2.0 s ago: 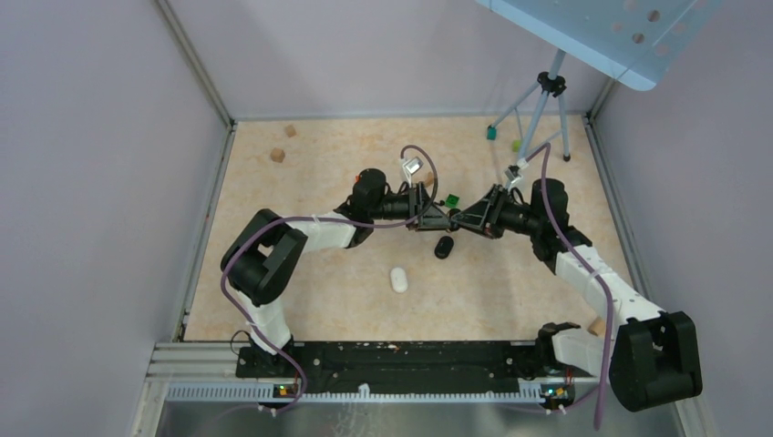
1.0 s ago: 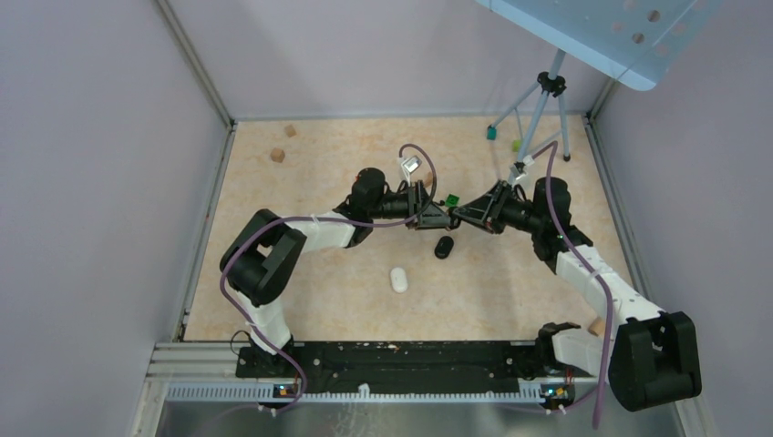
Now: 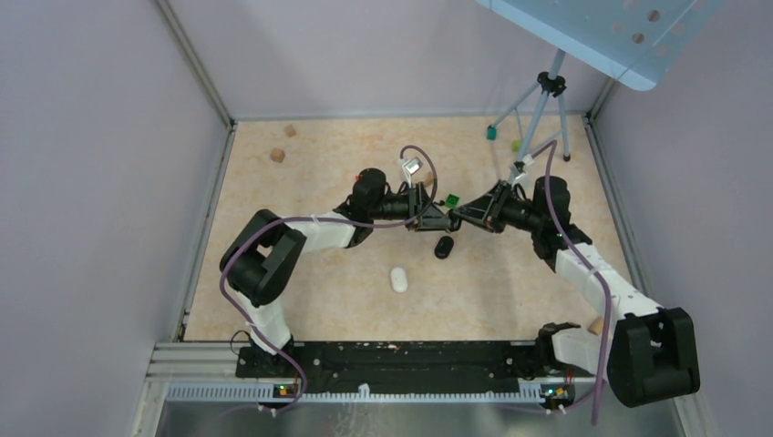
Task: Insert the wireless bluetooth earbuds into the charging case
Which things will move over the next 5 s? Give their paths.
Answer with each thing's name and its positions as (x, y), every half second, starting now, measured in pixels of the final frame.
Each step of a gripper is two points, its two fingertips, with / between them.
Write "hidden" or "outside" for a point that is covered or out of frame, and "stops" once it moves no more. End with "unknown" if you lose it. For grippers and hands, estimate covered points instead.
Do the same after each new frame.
black charging case with gold trim: (454, 220) (452, 220) (450, 222) (450, 225) (451, 224) (452, 223) (454, 223) (454, 223) (455, 224) (460, 225) (476, 227)
robot's left gripper: (451, 226)/(454, 224) (449, 228)/(453, 226) (441, 220)/(449, 217) (427, 208)/(438, 208) (443, 225)/(450, 224) (446, 225)/(449, 224) (447, 224)/(450, 224) (447, 224)/(450, 224) (447, 225)/(452, 224) (428, 224)/(441, 224) (424, 192)/(442, 206)
robot's right gripper: (454, 212)/(456, 214) (455, 213)/(455, 215) (455, 214)/(454, 216) (455, 214)/(455, 217) (455, 214)/(455, 217) (456, 212)/(455, 218) (456, 213)/(455, 218) (456, 213)/(456, 216) (457, 214)/(457, 216) (463, 214)/(463, 217) (484, 216)/(484, 219)

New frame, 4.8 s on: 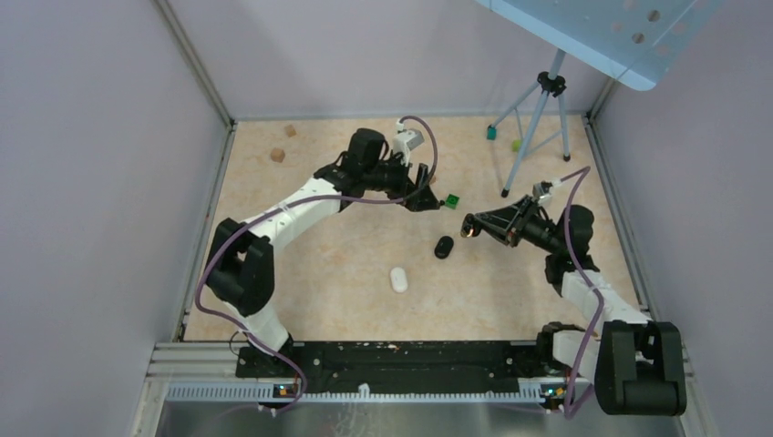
black charging case with gold trim: (470, 226) (489, 231) stops
robot's left gripper: (419, 194)/(439, 205) (440, 205)/(452, 218) (441, 204)/(448, 215) (441, 202)/(447, 214) (443, 203)/(447, 210) (436, 208)/(438, 212) (432, 208)/(441, 219) (439, 196)/(447, 206) (439, 203)/(445, 211) stops
robot's right gripper: (476, 216)/(476, 219) (496, 222)/(496, 225) stops

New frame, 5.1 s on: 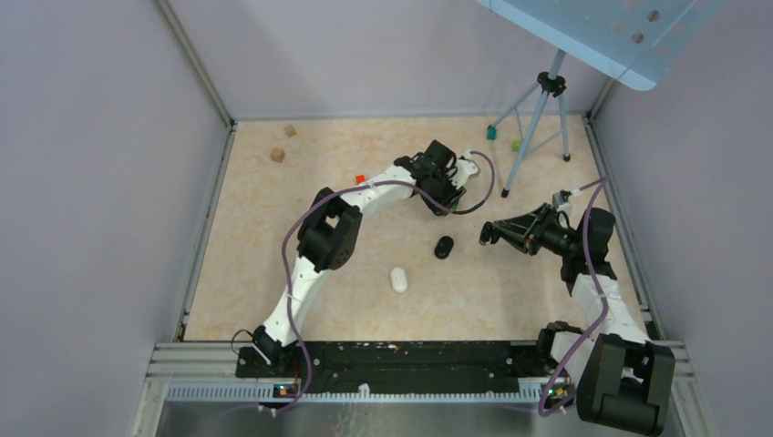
black charging case with gold trim: (489, 233) (489, 233) (489, 234) (476, 226) (462, 218) (453, 204) stops
robot's left gripper: (440, 206)/(446, 215) (442, 209)/(444, 212) (440, 211)/(442, 212) (446, 168)/(447, 169) (450, 173)/(450, 174) (445, 177)/(444, 179) (448, 187)/(447, 189) (452, 197)/(451, 199) stops
robot's right gripper: (494, 224)/(494, 227) (494, 224)/(494, 227) (494, 225)/(494, 228) (492, 223)/(493, 226) (469, 210)/(469, 213) (460, 189)/(458, 192) stops

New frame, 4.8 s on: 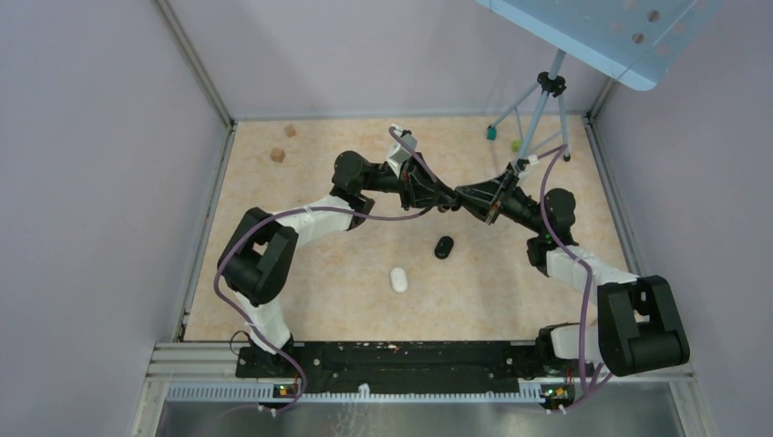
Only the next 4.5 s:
black charging case with gold trim: (449, 200) (449, 200) (449, 202) (449, 202) (449, 202) (449, 206) (457, 221) (474, 241) (482, 249) (486, 251)
robot's left gripper: (457, 197)/(456, 199) (455, 197)/(454, 199) (453, 198)/(452, 201) (451, 200)/(450, 203) (451, 197)/(449, 206) (450, 184)/(447, 212) (418, 156)/(428, 180) (384, 162)/(404, 176) (374, 161)/(397, 174) (328, 158)/(361, 159)
robot's right gripper: (454, 190)/(453, 194) (454, 190)/(453, 194) (454, 191)/(453, 195) (454, 191)/(453, 195) (454, 192)/(453, 195) (453, 195)/(453, 199) (457, 212)/(458, 216) (475, 232)/(477, 235) (493, 227)/(509, 242) (551, 202)/(578, 219)

